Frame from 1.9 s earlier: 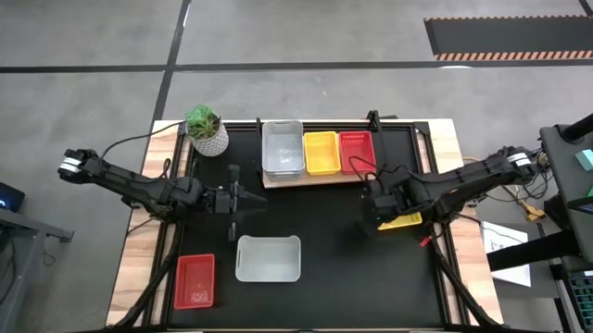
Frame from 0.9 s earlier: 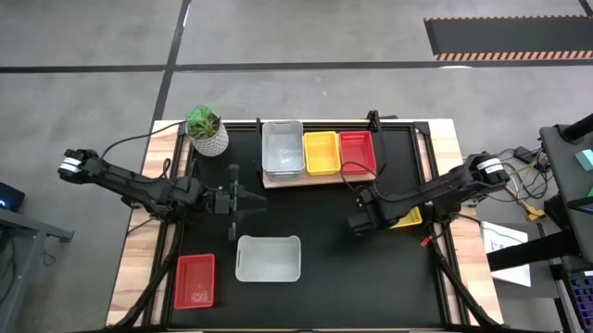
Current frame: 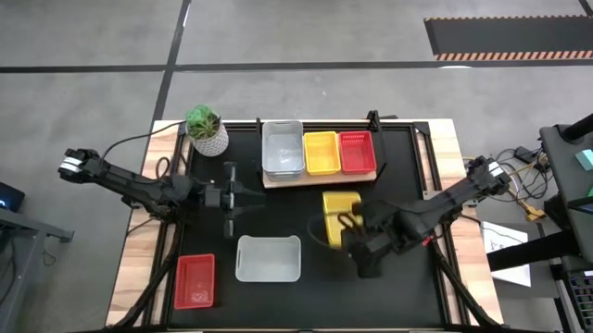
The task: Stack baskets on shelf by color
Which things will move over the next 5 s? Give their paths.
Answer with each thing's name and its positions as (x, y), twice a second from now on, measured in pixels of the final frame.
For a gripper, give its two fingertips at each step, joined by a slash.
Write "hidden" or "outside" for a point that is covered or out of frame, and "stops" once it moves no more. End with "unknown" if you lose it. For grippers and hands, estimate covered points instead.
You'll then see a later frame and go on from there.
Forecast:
yellow basket: (344, 219) (337, 160) (329, 146) (323, 145) (322, 150) stops
light grey basket: (269, 259) (269, 259) (269, 259) (269, 259) (269, 259) (269, 259) (269, 259) (269, 259) (269, 259) (275, 253) (288, 234)
right gripper: (359, 223)/(362, 225) (352, 165)/(356, 166) (344, 150)/(348, 151) (338, 149)/(342, 150) (335, 151)/(340, 152) (332, 151)/(342, 153) (325, 156)/(338, 159) (312, 206)/(324, 210) (299, 241)/(311, 246) (296, 250)/(304, 255) (305, 237)/(308, 240)

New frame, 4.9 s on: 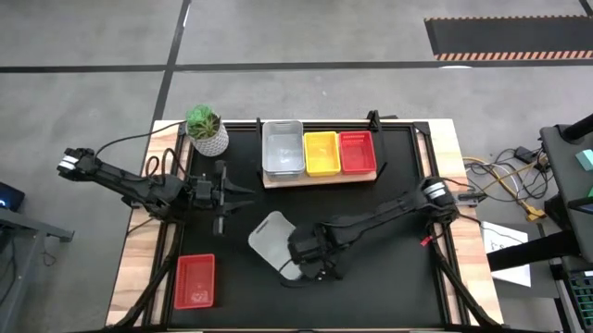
light grey basket: (283, 245) (310, 191) (302, 133) (288, 137) (286, 139) (284, 142) stops
right gripper: (298, 248)/(301, 251) (333, 195)/(335, 197) (322, 144)/(325, 146) (307, 146)/(310, 147) (305, 148)/(308, 149) (303, 149)/(307, 150) (301, 153)/(306, 154) (298, 157)/(310, 161) (296, 161)/(308, 165) (293, 165)/(305, 169) (302, 183)/(312, 190)

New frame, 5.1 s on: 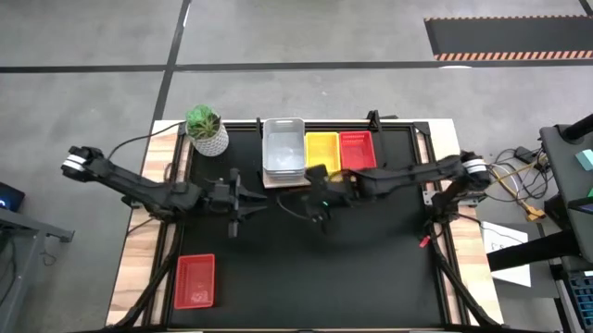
red basket: (195, 281) (195, 281) (195, 281) (195, 281) (195, 281) (238, 262) (281, 243) (276, 234) stops
left gripper: (268, 197)/(267, 207) (283, 233)/(280, 241) (232, 281)/(221, 288) (218, 282)/(207, 285) (214, 280)/(211, 281) (247, 269)/(245, 271) (281, 258)/(279, 261) (274, 249)/(272, 253) (275, 249)/(271, 260) (269, 237)/(266, 248) (262, 226)/(261, 236)
right gripper: (305, 187)/(313, 195) (345, 208)/(349, 218) (338, 222)/(341, 228) (337, 226)/(340, 231) (342, 232)/(345, 238) (349, 238)/(353, 244) (357, 243)/(360, 250) (351, 240)/(356, 249) (325, 230)/(331, 241) (313, 231)/(319, 241) (300, 232)/(308, 241)

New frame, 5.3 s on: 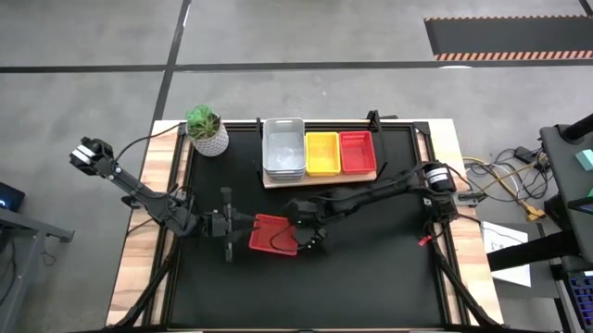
red basket: (275, 235) (280, 228) (300, 198) (343, 129) (352, 135) (360, 142) (360, 147) (360, 147) (360, 149) (358, 152) (357, 154)
right gripper: (293, 232)/(301, 240) (298, 232)/(300, 235) (316, 203)/(319, 205) (358, 138)/(362, 140) (366, 142)/(370, 144) (373, 146)/(377, 148) (373, 150)/(378, 152) (371, 148)/(381, 152) (368, 149)/(380, 154) (366, 153)/(378, 158) (366, 155)/(377, 160)

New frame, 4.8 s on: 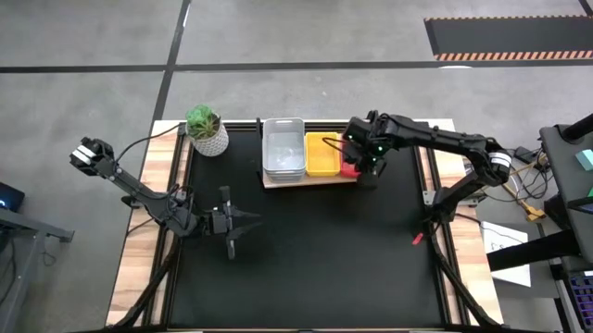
left gripper: (261, 215)/(261, 223) (261, 215)/(261, 223) (261, 215)/(261, 223) (261, 213)/(262, 221) (263, 203)/(263, 211) (264, 193)/(265, 201) (263, 189)/(265, 196) (261, 187)/(263, 193) (242, 193)/(242, 195) (226, 189)/(226, 191) (227, 188)/(227, 190)
right gripper: (365, 155)/(376, 161) (364, 159)/(374, 163) (354, 171)/(363, 176) (351, 167)/(359, 171) (341, 168)/(349, 173) (332, 170)/(339, 175) (330, 175)/(336, 181) (334, 183)/(337, 190) (349, 179)/(349, 183) (372, 178)/(372, 180) (384, 179)/(384, 181)

